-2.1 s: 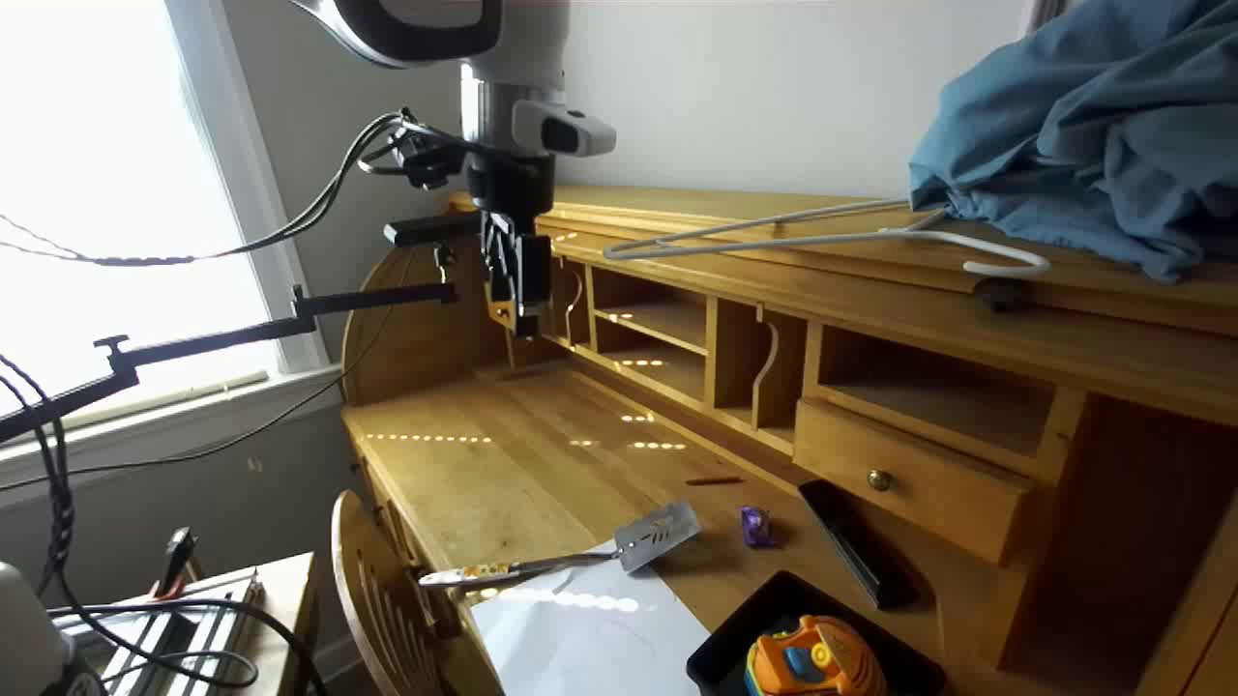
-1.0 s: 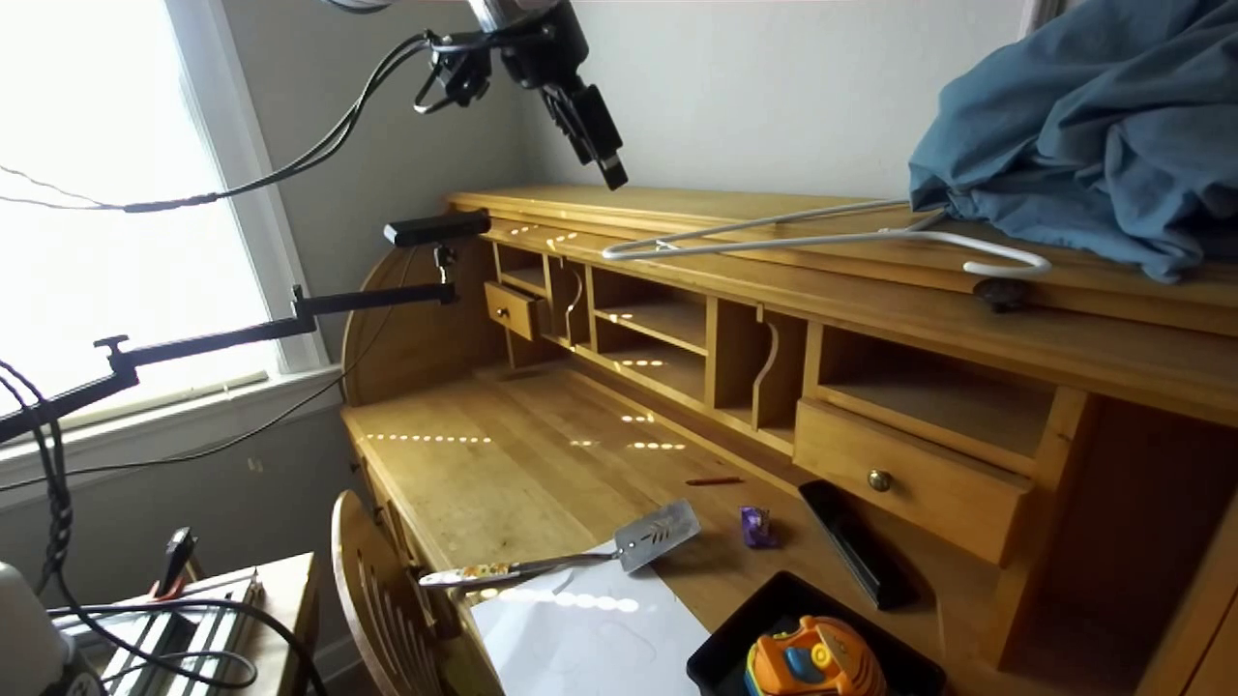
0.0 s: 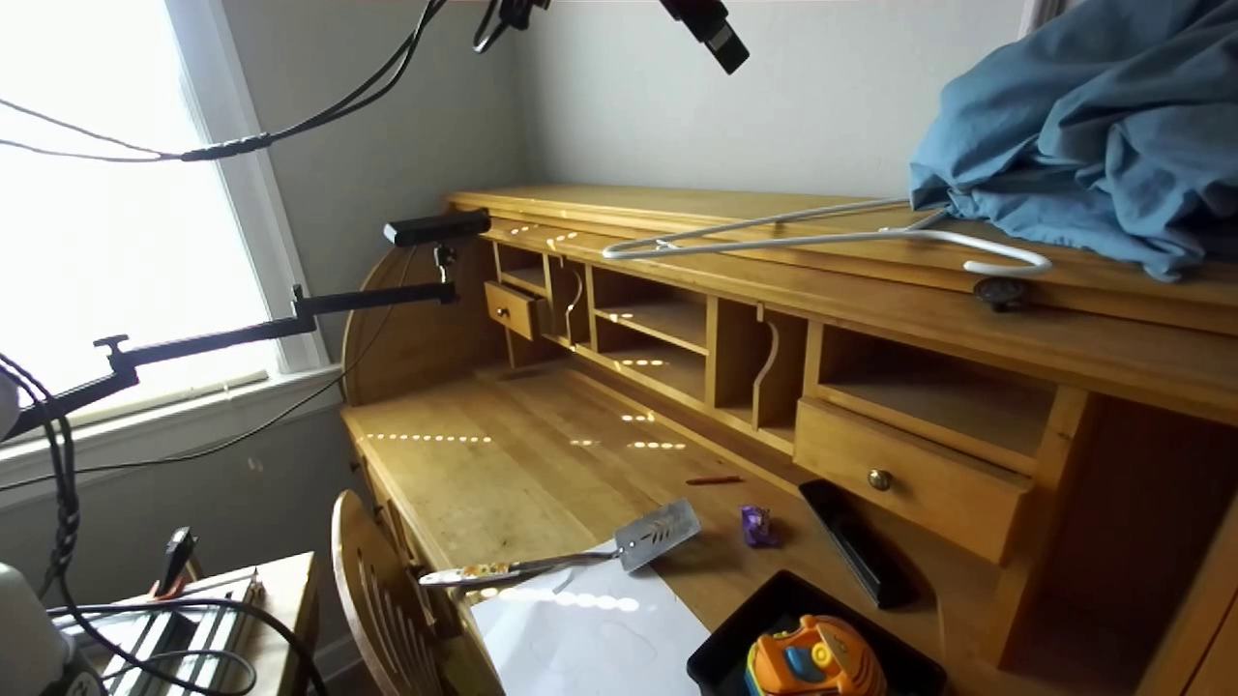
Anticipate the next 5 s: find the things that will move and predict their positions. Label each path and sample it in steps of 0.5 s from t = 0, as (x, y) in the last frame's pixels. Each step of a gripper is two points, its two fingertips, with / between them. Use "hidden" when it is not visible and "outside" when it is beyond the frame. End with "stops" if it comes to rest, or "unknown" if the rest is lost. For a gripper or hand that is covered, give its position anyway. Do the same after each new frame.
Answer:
blue shirt: (1107, 135) (1107, 135) (1107, 135) (1107, 135) (1107, 135) (1107, 135) (1114, 127) (1139, 143) (1108, 194) (1076, 244) (1006, 279)
white clothes hanger: (836, 234) (836, 234) (836, 234) (836, 234) (836, 234) (836, 234) (836, 232) (839, 231) (832, 238) (822, 253) (765, 364)
gripper: (741, 63)/(716, 34) (916, 16)/outside outside (1013, 34)/outside (1037, 78)/(1044, 29) (1045, 58)/(1046, 49) outside outside outside outside outside

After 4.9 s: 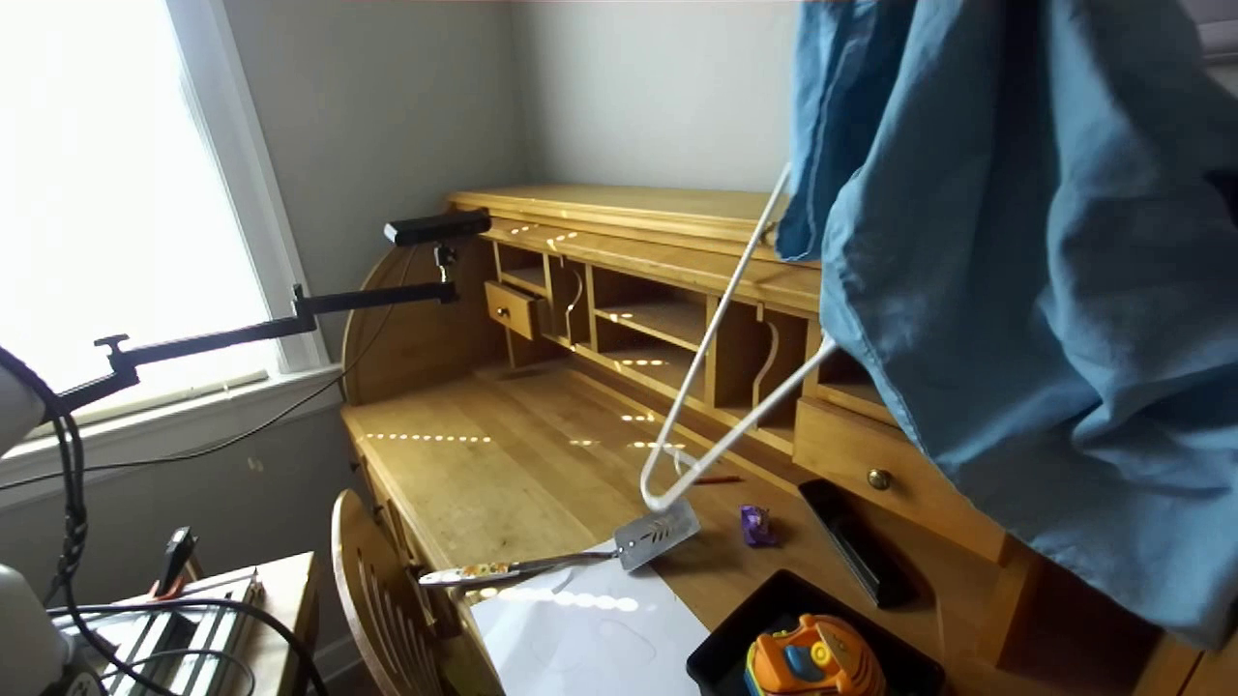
blue shirt: (1039, 271) (910, 308) (681, 435) (654, 429) (626, 422) (619, 443) (617, 455) (617, 465) (616, 483) stops
white clothes hanger: (778, 338) (733, 430) (696, 445) (662, 452) (627, 459) (618, 459) stops
gripper: outside (720, 33)/(721, 29) (629, 178)/(630, 175) (642, 147)/(642, 144) (645, 176)/(646, 173) (650, 253)/(652, 250) (639, 267)/(642, 265) (623, 306)/(626, 304) (586, 375)/(590, 374) (600, 405)/(604, 404) (636, 341)/(640, 339)

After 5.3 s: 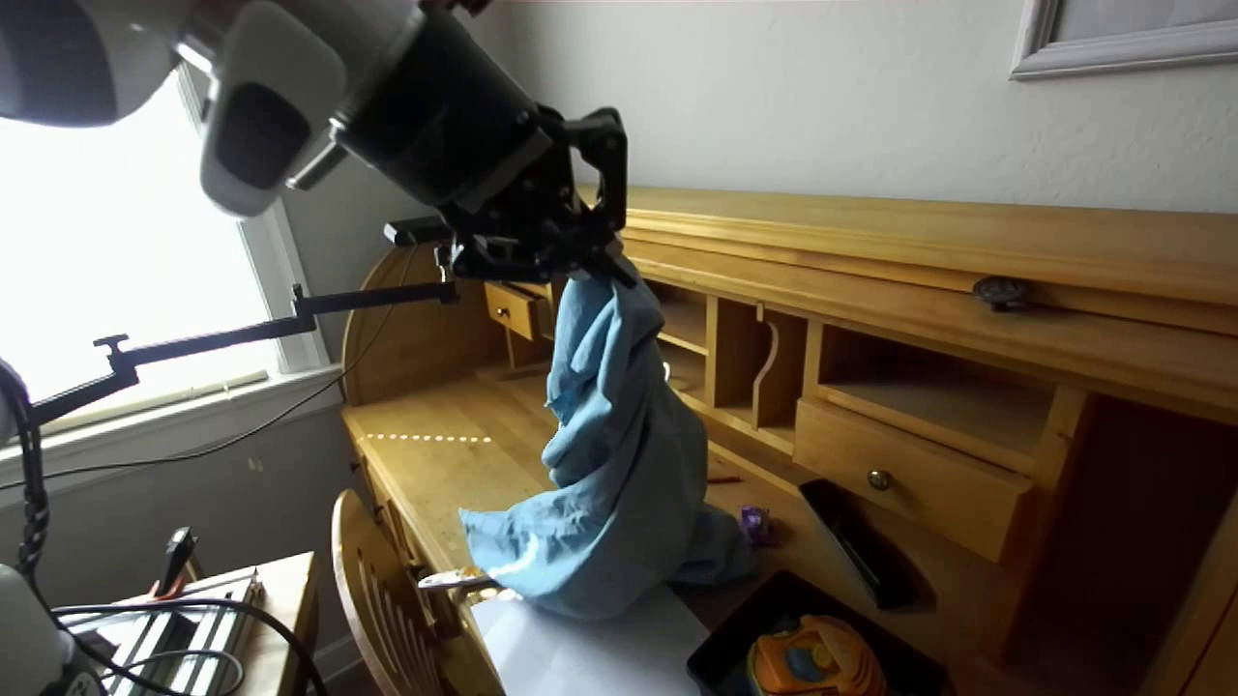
blue shirt: (615, 487) (612, 528) (611, 565) (627, 581) (643, 596) (654, 607) stops
gripper: (625, 286)/(630, 283) (620, 343)/(625, 341) (714, 405)/(719, 402) (775, 445)/(795, 433) (691, 381)/(747, 345) (580, 402)/(656, 371) (517, 466)/(602, 436) (490, 515)/(580, 479) (523, 571)/(607, 517) (597, 556)/(658, 499) (611, 533)/(668, 484)

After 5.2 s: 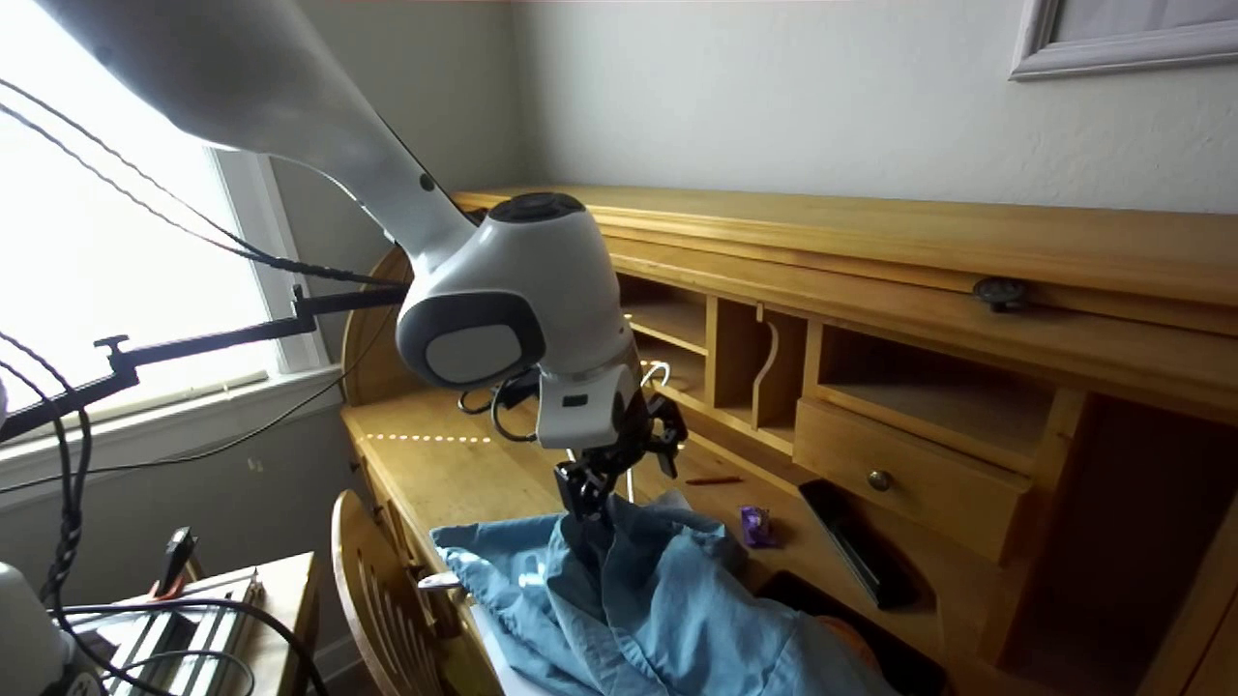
blue shirt: (654, 607) (654, 607) (654, 607) (654, 607) (654, 607) (648, 615) (634, 622) (614, 627) (595, 633) (629, 627) (681, 617)
gripper: (609, 524)/(667, 477) (608, 525)/(672, 484) (601, 541)/(666, 506) (612, 552)/(648, 534) (632, 545)/(633, 544) (680, 572)/(682, 571) (733, 652)/(735, 651) outside (732, 692)/(734, 692) (800, 555)/(803, 554) (923, 462)/(925, 460)

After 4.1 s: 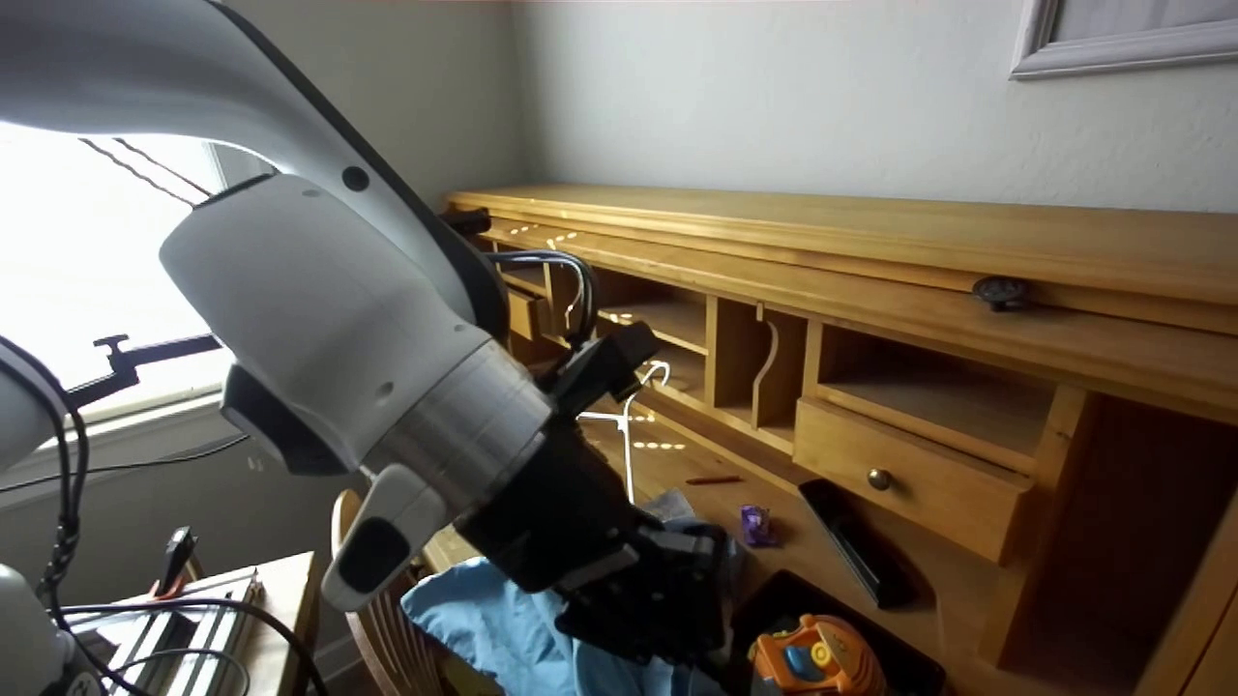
blue shirt: (590, 634) (643, 624) (696, 614) (742, 607) (696, 628) (667, 624) stops
gripper: (741, 681)/(743, 680) (834, 510)/(837, 508) (950, 460)/(953, 458) (962, 459)/(999, 431) (802, 496)/(876, 438) (608, 520)/(682, 474) (564, 515)/(642, 482) (583, 539)/(667, 517) (627, 560)/(683, 550) (656, 565)/(667, 563) (641, 516)/(642, 515)

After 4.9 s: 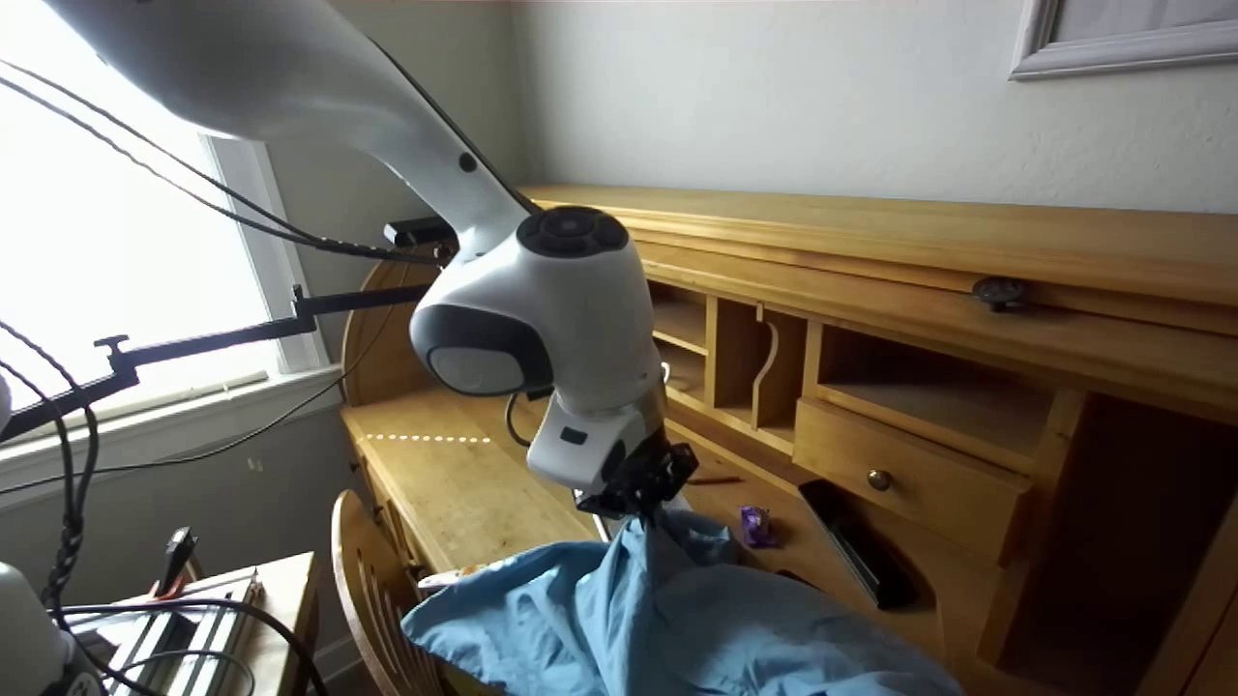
blue shirt: (667, 619) (679, 590) (692, 562) (694, 557) (689, 566) stops
gripper: (646, 528)/(647, 527) (623, 434)/(624, 434) (613, 354)/(613, 353) (607, 339)/(608, 337) (616, 361)/(631, 330) (644, 450)/(698, 390) (686, 614)/(788, 549) outside (825, 681)/(892, 591) (783, 680)/(839, 596) outside/(838, 631)

